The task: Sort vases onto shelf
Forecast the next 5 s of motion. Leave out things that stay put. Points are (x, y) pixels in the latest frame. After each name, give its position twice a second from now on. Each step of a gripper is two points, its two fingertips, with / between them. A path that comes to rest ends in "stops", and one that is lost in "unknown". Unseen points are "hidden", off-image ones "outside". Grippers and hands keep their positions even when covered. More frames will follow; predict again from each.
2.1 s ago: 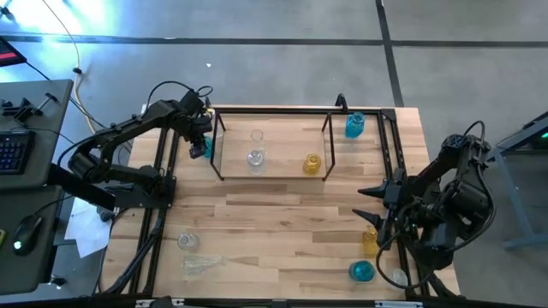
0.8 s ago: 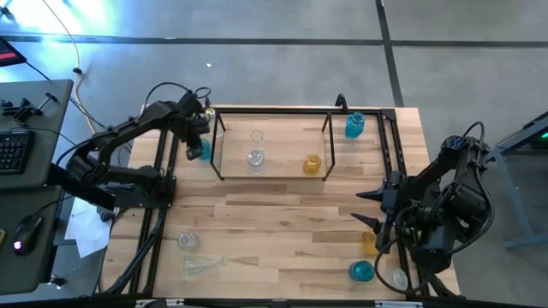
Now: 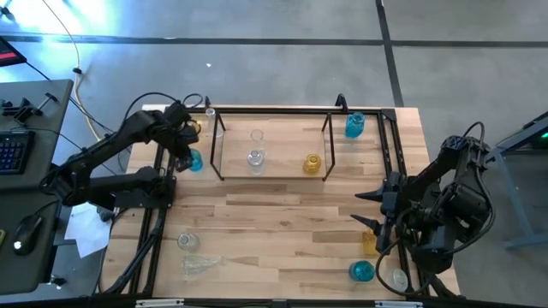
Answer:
teal glass vase: (193, 160) (195, 176) (201, 189) (210, 198) (224, 194) (232, 180) (234, 171) (236, 164) stops
robot's left gripper: (190, 153)/(192, 159) (191, 167)/(192, 173) (196, 181)/(196, 187) (207, 189)/(206, 195) (224, 185)/(222, 193) (231, 171)/(229, 179) (234, 162)/(233, 170) (236, 156)/(235, 163) stops
robot's right gripper: (351, 215)/(356, 197) (351, 215)/(355, 197) (350, 216)/(354, 198) (350, 216)/(354, 199) (349, 218)/(353, 200) (349, 227)/(352, 209) (349, 228)/(353, 210) (349, 228)/(353, 210) (352, 231)/(355, 213) stops

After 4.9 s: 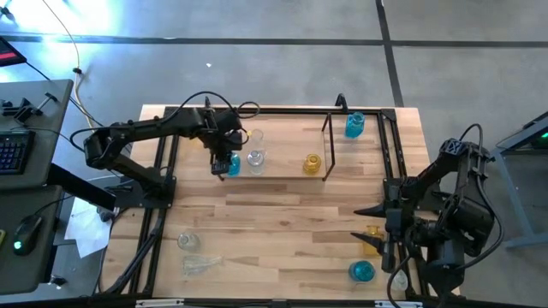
robot's left gripper: (231, 157)/(231, 163) (233, 156)/(233, 164) (232, 152)/(232, 161) (225, 129)/(226, 141) (186, 105)/(192, 116) (159, 105)/(167, 115) (151, 120)/(158, 128) (150, 124)/(157, 132) (151, 126)/(158, 133) (162, 145)/(165, 154) (189, 164)/(190, 170)
robot's right gripper: (352, 232)/(354, 214) (352, 233)/(354, 214) (352, 233)/(354, 215) (351, 232)/(354, 213) (351, 229)/(354, 211) (347, 205)/(353, 189) (336, 178)/(344, 165) (333, 148)/(345, 138) (300, 170)/(307, 158) (273, 207)/(276, 194) (295, 165)/(300, 150)

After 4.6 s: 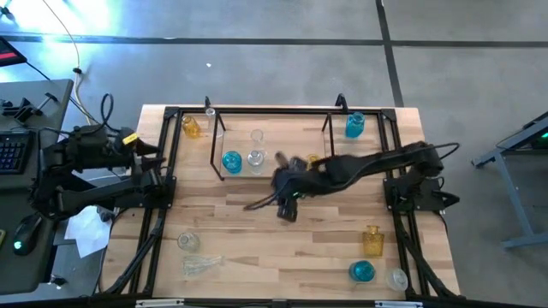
robot's left gripper: (164, 150)/(167, 159) (194, 164)/(194, 170) (202, 166)/(201, 172) (221, 200)/(219, 204) (213, 228)/(212, 232) (217, 263)/(217, 270) (209, 258)/(211, 271) stops
robot's right gripper: (274, 197)/(278, 184) (298, 165)/(303, 150) (301, 161)/(306, 146) (302, 163)/(308, 148) (308, 162)/(314, 147) (320, 163)/(325, 147) (324, 177)/(329, 161) (326, 179)/(330, 163) (326, 182)/(331, 165) stops

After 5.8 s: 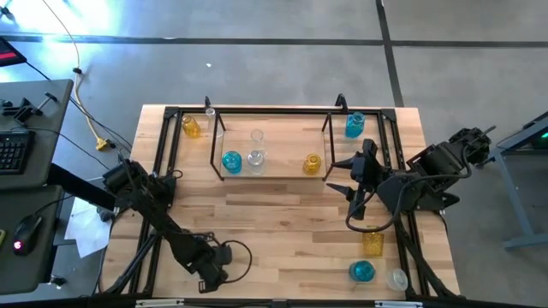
clear tapered glass vase: (201, 264) (209, 235) (217, 205) (229, 180) (247, 162) (277, 162) (287, 163) (290, 167) (294, 172) (297, 176) (298, 177)
robot's left gripper: (213, 263)/(213, 270) (238, 256)/(238, 263) (252, 210)/(254, 219) (237, 159)/(241, 168) (255, 143)/(258, 152) (285, 147)/(289, 155) (296, 149)/(299, 157) (301, 158)/(304, 166) (302, 168)/(304, 177) (305, 164)/(307, 173) (305, 163)/(307, 171)
robot's right gripper: (327, 184)/(332, 167) (327, 183)/(331, 166) (327, 181)/(332, 165) (330, 172)/(336, 155) (330, 172)/(338, 159) (330, 187)/(336, 173) (322, 174)/(329, 160) (311, 172)/(317, 158) (305, 171)/(310, 155) (299, 167)/(304, 151) (300, 178)/(302, 162)

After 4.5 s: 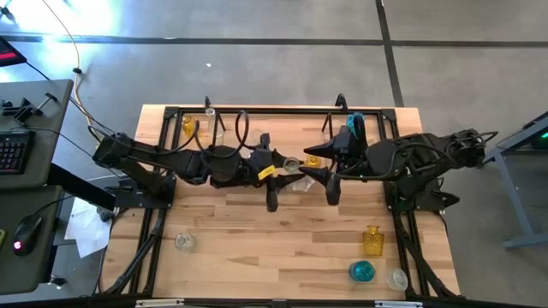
robot's left gripper: (305, 164)/(307, 173) (305, 163)/(307, 171) (306, 166)/(307, 174) (306, 168)/(307, 177) (307, 169)/(308, 178) (308, 170)/(308, 178) (308, 169)/(309, 177) (307, 169)/(308, 181) (305, 167)/(306, 185) (303, 168)/(304, 186) (287, 161)/(289, 179)
robot's right gripper: (299, 167)/(304, 151) (300, 178)/(302, 162) (298, 173)/(301, 158) (289, 175)/(292, 160) (285, 174)/(288, 159) (282, 173)/(285, 160) (282, 171)/(284, 163) (282, 172)/(284, 164) (282, 170)/(283, 164) stops

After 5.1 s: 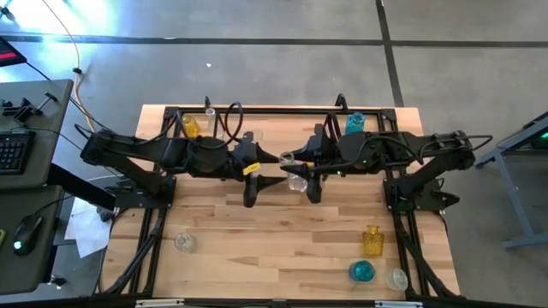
clear tapered glass vase: (295, 175) (292, 152) (270, 133) (272, 115) (272, 101) (260, 108) (256, 121) stops
robot's left gripper: (283, 162)/(285, 180) (249, 148)/(253, 165) (211, 126)/(216, 141) (208, 119)/(215, 134) (205, 110)/(215, 122) stops
robot's right gripper: (282, 164)/(283, 158) (280, 141)/(282, 136) (258, 122)/(260, 117) (258, 102)/(259, 99) (259, 91)/(260, 87) (248, 98)/(249, 95) (242, 112)/(243, 109) (241, 118)/(242, 115) (242, 114)/(244, 111) stops

